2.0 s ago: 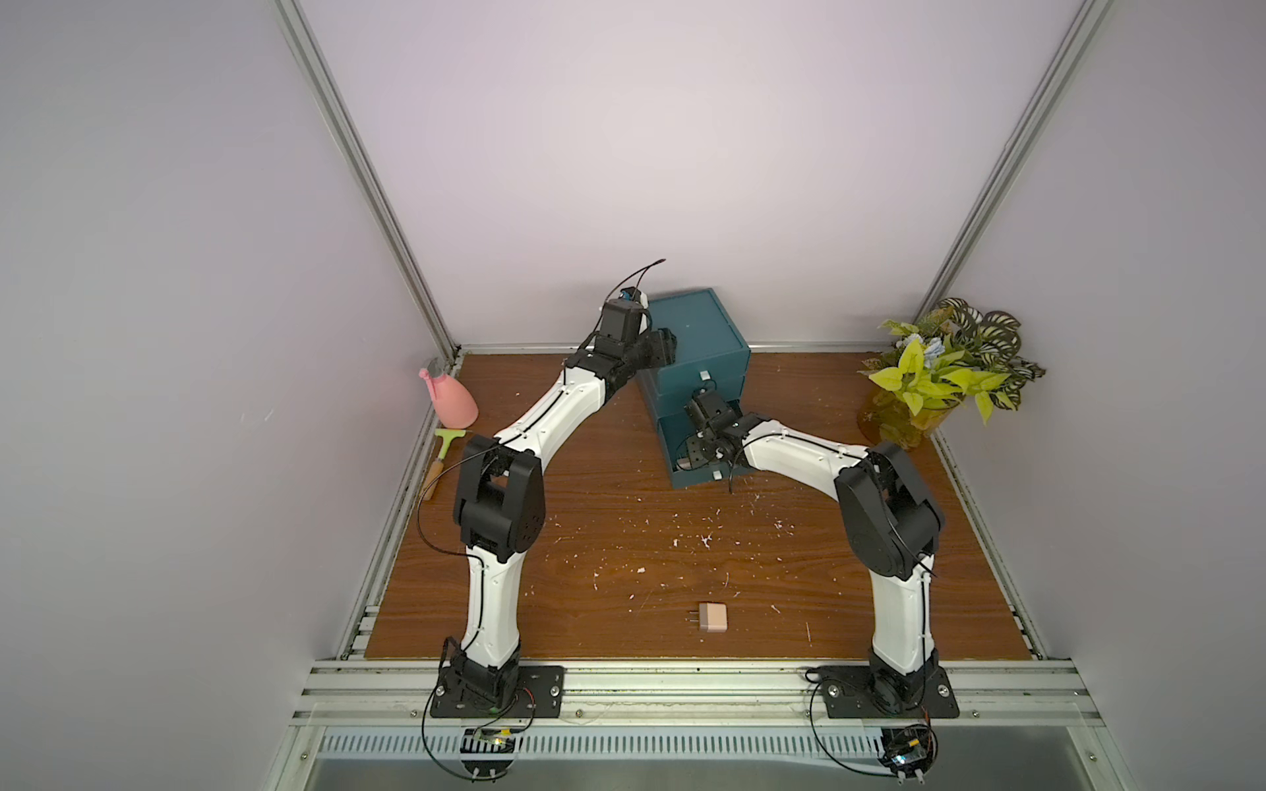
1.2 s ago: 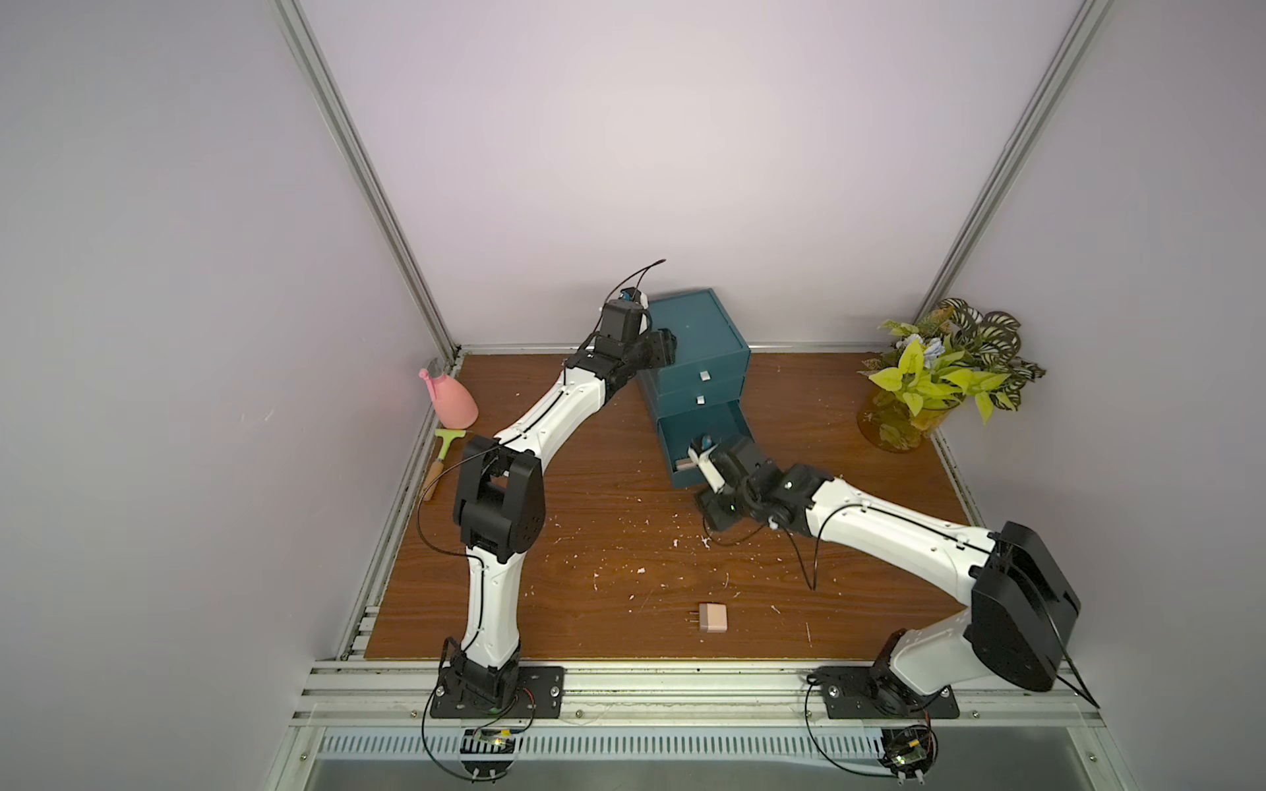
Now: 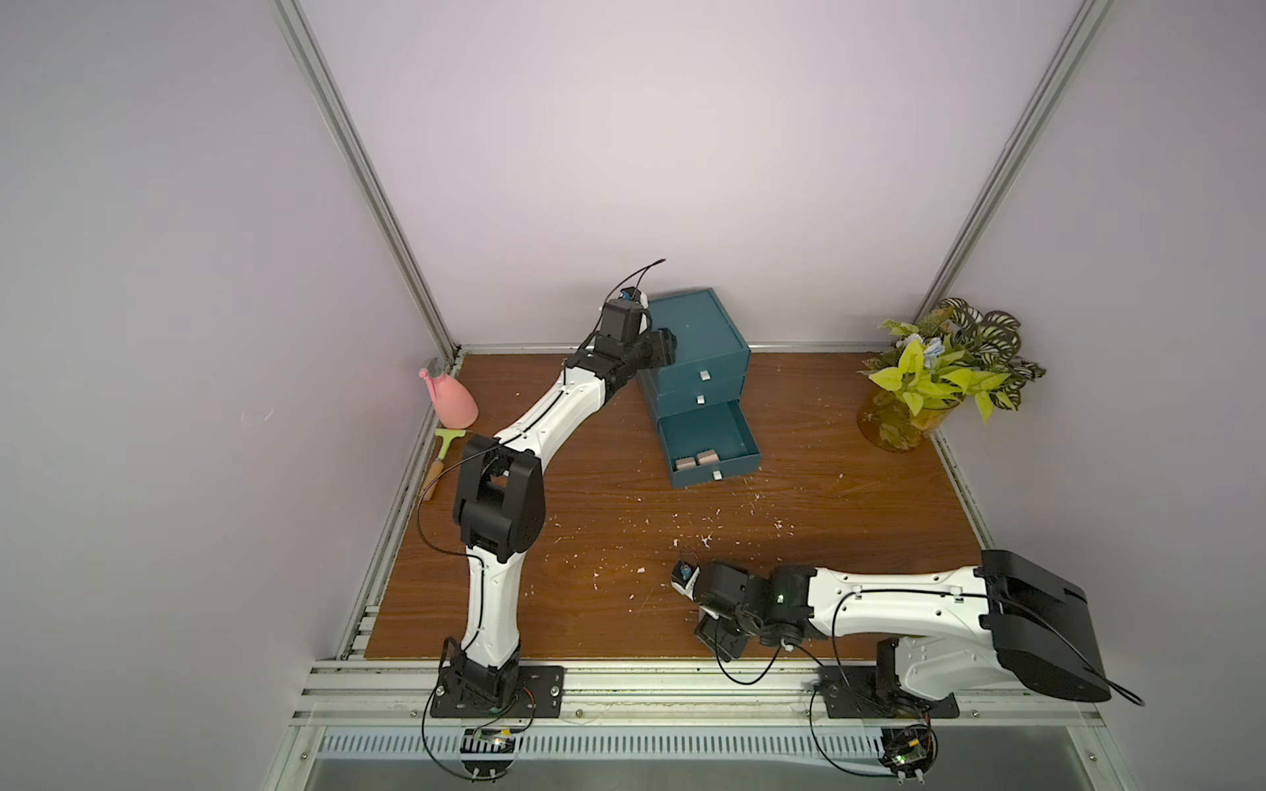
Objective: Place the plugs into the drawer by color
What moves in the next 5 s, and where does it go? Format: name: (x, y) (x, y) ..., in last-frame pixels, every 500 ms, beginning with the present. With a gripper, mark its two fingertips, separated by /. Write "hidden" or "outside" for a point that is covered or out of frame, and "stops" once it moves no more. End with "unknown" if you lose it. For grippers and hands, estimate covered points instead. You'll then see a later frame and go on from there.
robot's right gripper: (701, 635)/(719, 602) (702, 631)/(718, 602) (704, 605)/(719, 588) (720, 569)/(746, 563) (714, 558)/(744, 549) (719, 564)/(744, 556) (727, 555)/(748, 549) (730, 437)/(751, 433) stops

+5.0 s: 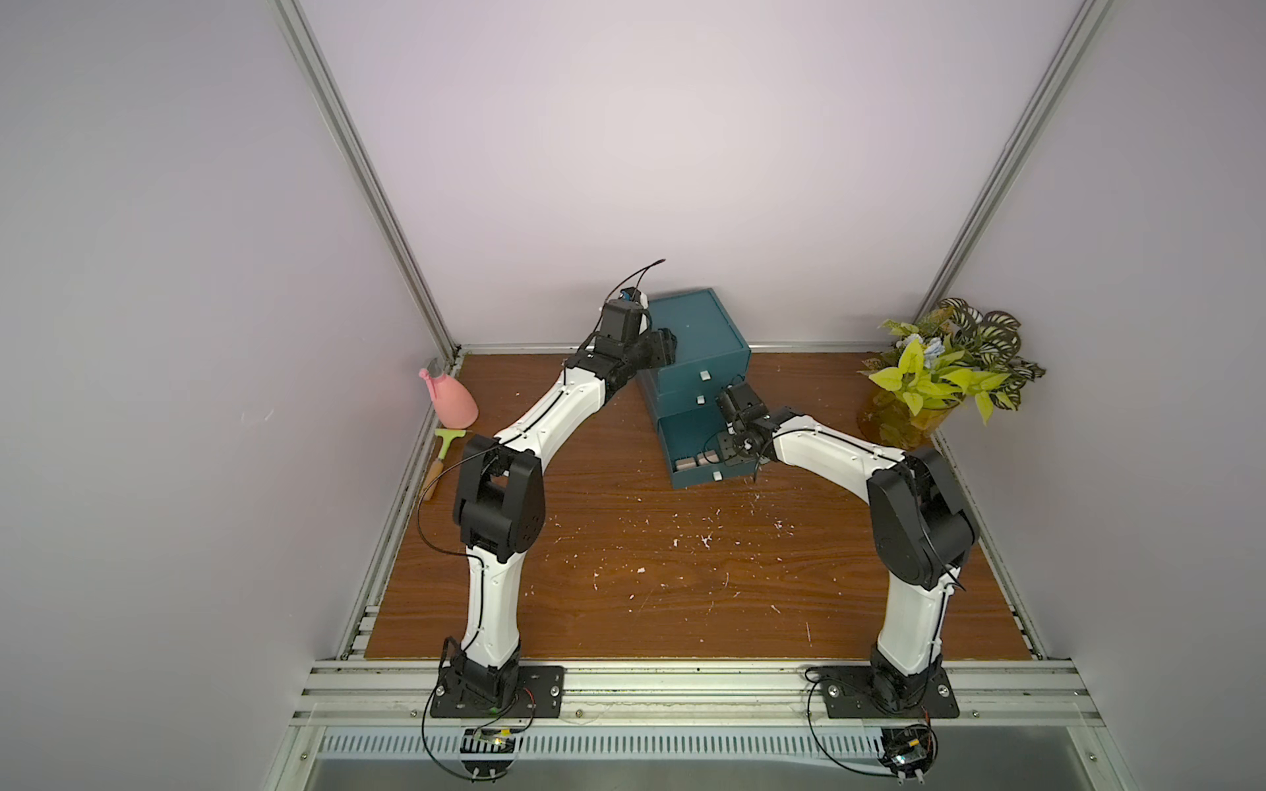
pink plug: (706, 457) (706, 457) (706, 457) (706, 457) (706, 455) (704, 447) hidden (704, 443) (704, 443) (702, 438) (696, 425)
pink plug: (684, 463) (684, 463) (684, 463) (684, 463) (684, 461) (683, 452) (683, 451) (683, 451) (683, 451) (680, 445) (675, 431)
robot's right gripper: (731, 446)/(752, 440) (723, 437)/(746, 433) (732, 489)/(741, 489) (718, 478)/(726, 479) (710, 465)/(717, 466) (703, 448)/(710, 449) (702, 438)/(708, 438) (726, 476)/(728, 477) (717, 473)/(717, 473) (711, 460)/(711, 460) (702, 444)/(703, 444)

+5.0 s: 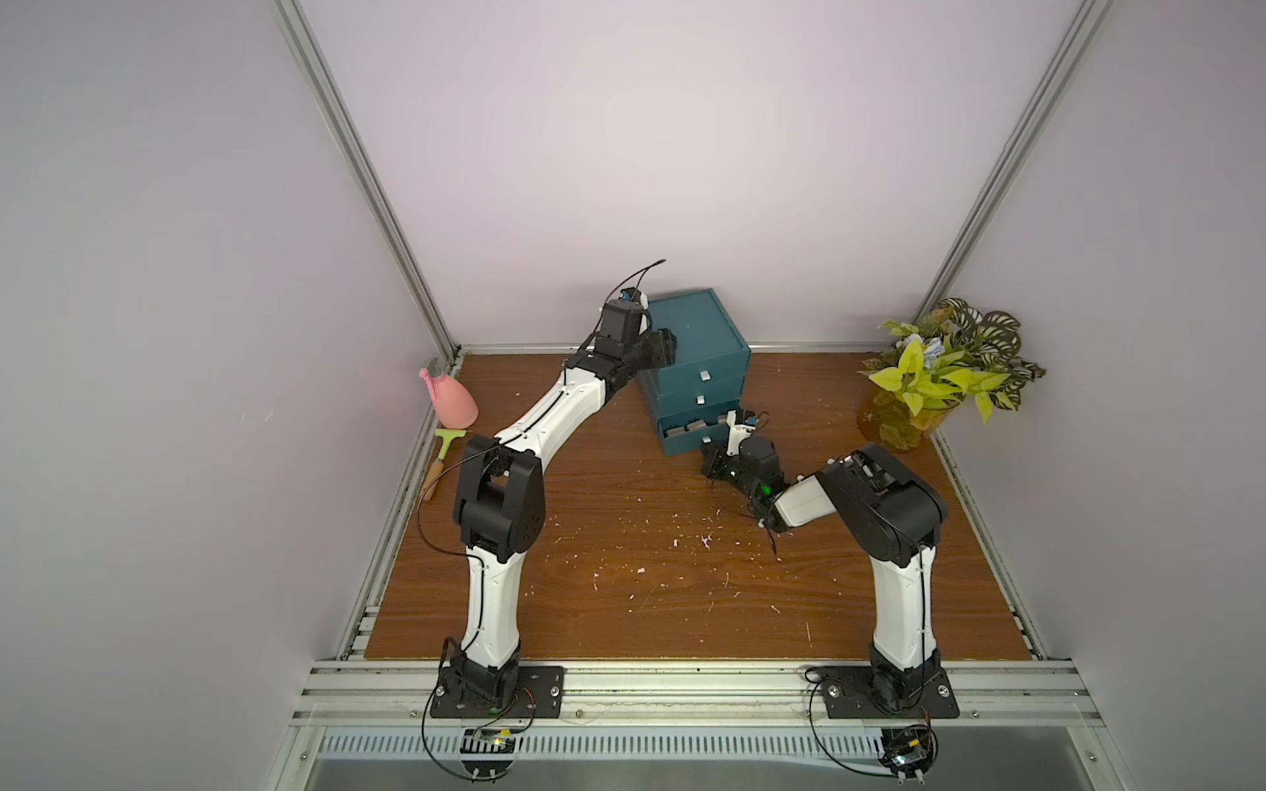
robot's left gripper: (650, 346)/(676, 342) (650, 346)/(676, 342) (649, 346)/(676, 342) (643, 346)/(671, 341) (642, 344)/(672, 339) (651, 346)/(679, 340) (647, 339)/(672, 333) (643, 339)/(669, 333) (611, 328)/(649, 326) (509, 488)/(554, 490) (494, 452)/(541, 451)
robot's right gripper: (703, 445)/(703, 445) (693, 431)/(693, 431) (689, 426)/(689, 426) (721, 402)/(729, 402) (750, 331)/(767, 332) (738, 354)/(747, 355) (726, 364)/(734, 365) (721, 367)/(731, 367) (757, 375)/(781, 370) (805, 482)/(853, 478) (832, 454)/(881, 458)

